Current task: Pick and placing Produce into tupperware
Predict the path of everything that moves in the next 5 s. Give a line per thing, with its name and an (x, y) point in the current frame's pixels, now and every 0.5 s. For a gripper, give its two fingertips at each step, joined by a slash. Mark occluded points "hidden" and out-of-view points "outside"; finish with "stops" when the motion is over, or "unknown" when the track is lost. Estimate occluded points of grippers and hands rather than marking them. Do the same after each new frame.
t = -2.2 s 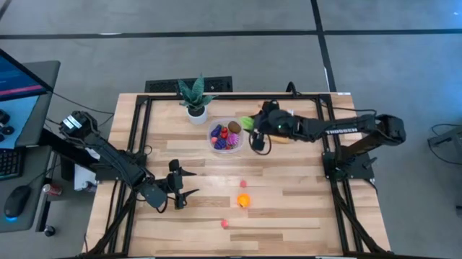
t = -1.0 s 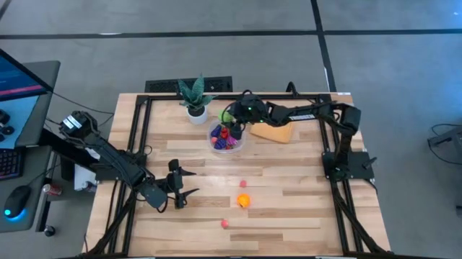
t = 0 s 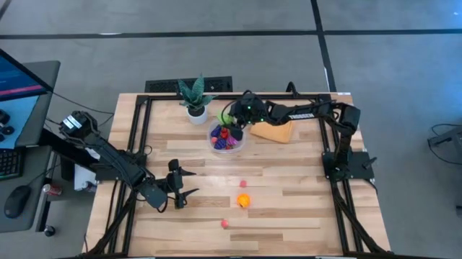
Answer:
green ridged vegetable: (225, 118) (226, 121) (226, 123) (226, 124) (226, 125) (226, 125) (223, 129) stops
robot's right gripper: (223, 126)/(226, 116) (223, 131)/(225, 121) (222, 131)/(224, 122) (222, 131)/(224, 121) (222, 131)/(224, 122) (222, 132)/(224, 123) (222, 135)/(225, 122) (225, 144)/(226, 130) (238, 158)/(238, 144) (249, 168)/(249, 153) (252, 177)/(253, 162)

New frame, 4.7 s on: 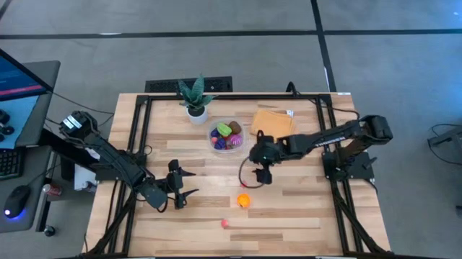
robot's right gripper: (253, 171)/(254, 157) (252, 180)/(254, 165) (252, 182)/(255, 167) (248, 187)/(250, 173) (245, 191)/(246, 177) (242, 191)/(243, 178) (241, 190)/(243, 178) (242, 188)/(243, 180) (242, 186)/(242, 181) (242, 185)/(242, 180) (241, 180)/(241, 175)

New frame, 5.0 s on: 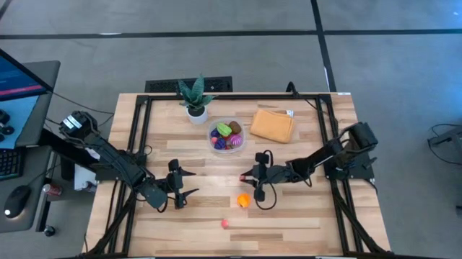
small pink fruit: (243, 178) (243, 169) (245, 155) (245, 137) (240, 125) (239, 123) (235, 126) (233, 128) (234, 130) stops
robot's right gripper: (241, 180)/(241, 175) (242, 171)/(243, 166) (243, 158)/(244, 153) (243, 140)/(245, 135) (239, 128)/(241, 123) (239, 125)/(240, 120) (230, 127)/(232, 123) (231, 130)/(233, 125) (233, 133)/(236, 127) (233, 140)/(236, 129) (241, 156)/(242, 145)

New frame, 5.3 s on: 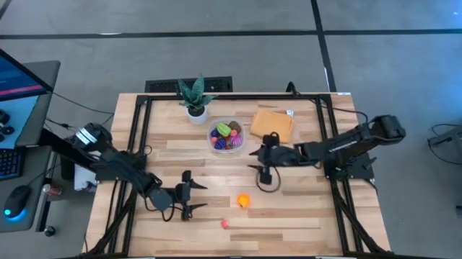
robot's left gripper: (208, 188)/(208, 203) (215, 201)/(213, 215) (223, 209)/(220, 224) (225, 212)/(222, 226) (231, 216)/(227, 230) (231, 217)/(228, 231) (230, 220)/(228, 229) (229, 221)/(228, 228) stops
robot's right gripper: (248, 165)/(250, 153) (259, 178)/(260, 166) (266, 187)/(267, 175) (271, 192)/(272, 180) stops

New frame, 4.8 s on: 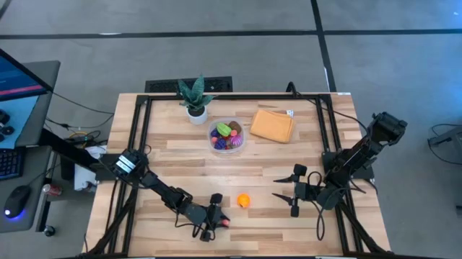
small pink fruit: (225, 222) (226, 213) (224, 175) hidden hidden hidden hidden hidden (218, 135) stops
robot's left gripper: (230, 221)/(229, 226) (232, 212)/(231, 217) (228, 172)/(228, 177) (226, 144)/(227, 148) (222, 131)/(223, 135) (220, 131)/(222, 135) (219, 129)/(222, 136) (225, 138)/(227, 147) (229, 178)/(226, 189) (228, 189)/(225, 200) (225, 196)/(222, 206)
robot's right gripper: (272, 194)/(274, 181) (272, 194)/(274, 181) (273, 195)/(274, 182) (273, 195)/(274, 182) (273, 195)/(274, 182) (273, 194)/(274, 182) (273, 195)/(274, 182) (272, 193)/(274, 180) (269, 191)/(271, 178) (266, 194)/(267, 181) (261, 200)/(261, 188)

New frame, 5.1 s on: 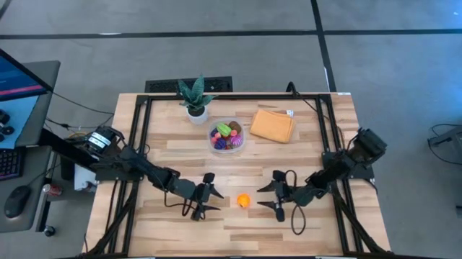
robot's right gripper: (258, 202)/(258, 190) (250, 206)/(250, 190) (246, 205)/(247, 185) (242, 205)/(243, 185) (241, 203)/(243, 184) (237, 206)/(238, 188) (237, 206)/(239, 189) (237, 205)/(239, 190) (238, 204)/(239, 192) stops

